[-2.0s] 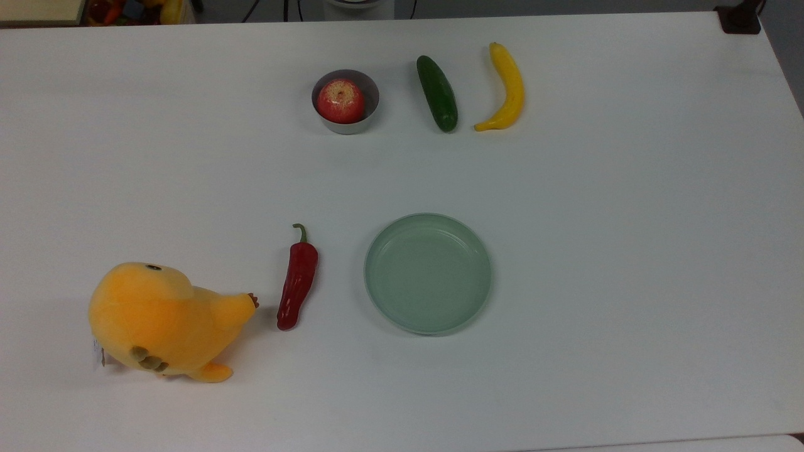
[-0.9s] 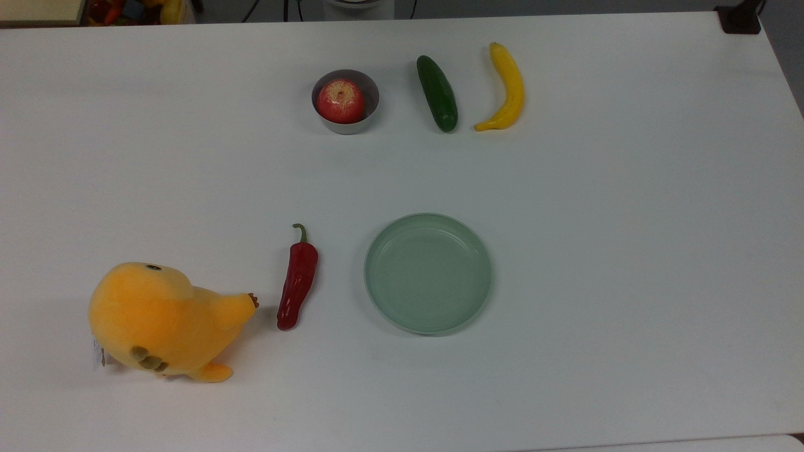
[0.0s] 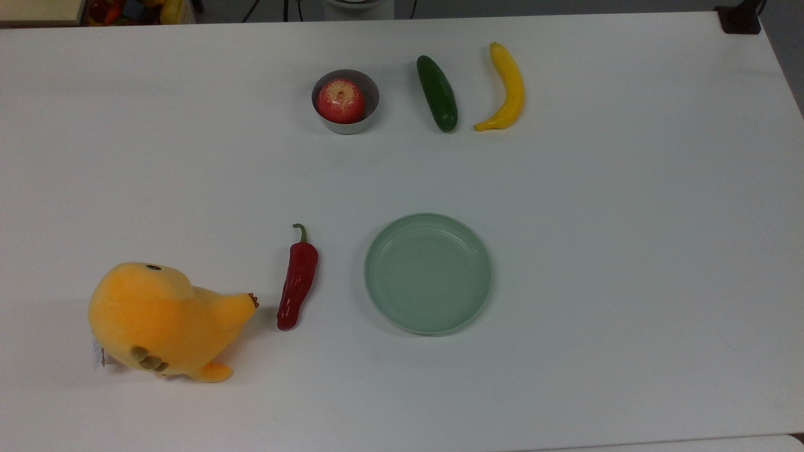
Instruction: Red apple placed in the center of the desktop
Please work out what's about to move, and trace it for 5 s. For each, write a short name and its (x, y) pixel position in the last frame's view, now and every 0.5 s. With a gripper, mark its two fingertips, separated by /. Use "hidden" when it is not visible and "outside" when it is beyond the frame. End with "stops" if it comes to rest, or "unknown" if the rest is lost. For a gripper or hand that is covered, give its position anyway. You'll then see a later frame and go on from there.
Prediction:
black two-finger gripper: outside outside (255, 4)/(325, 5) (271, 28)/(336, 18) (285, 58)/(342, 44) (300, 82)/(355, 68) (315, 97)/(367, 85) (318, 102)/(368, 90) (320, 105)/(368, 93) (322, 106)/(368, 94) (321, 97)/(366, 85)

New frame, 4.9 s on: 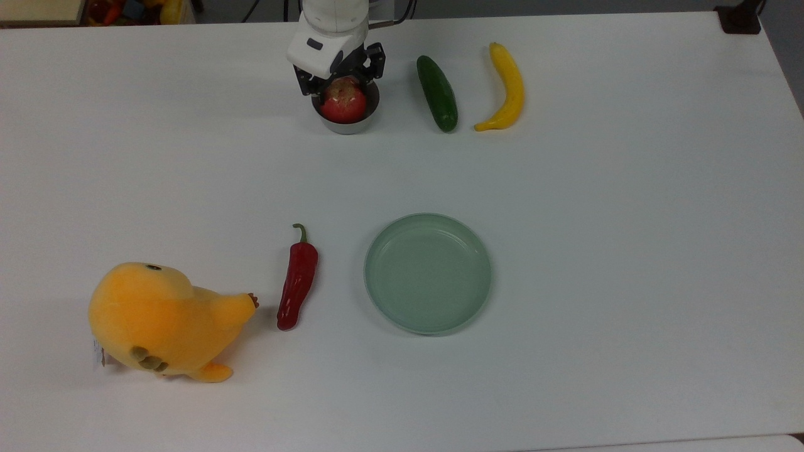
red apple: (344, 100) (340, 74) (339, 61) (344, 98) (348, 154) (351, 195) (353, 215) (353, 219) stops
black two-finger gripper: (322, 104)/(367, 93) (318, 78)/(364, 66) (313, 61)/(367, 54) (317, 94)/(372, 94) (322, 150)/(375, 153) (326, 192)/(377, 194) (327, 211)/(379, 213) (325, 210)/(381, 213) (320, 206)/(382, 209) (310, 149)/(377, 153) (283, 58)/(356, 65)

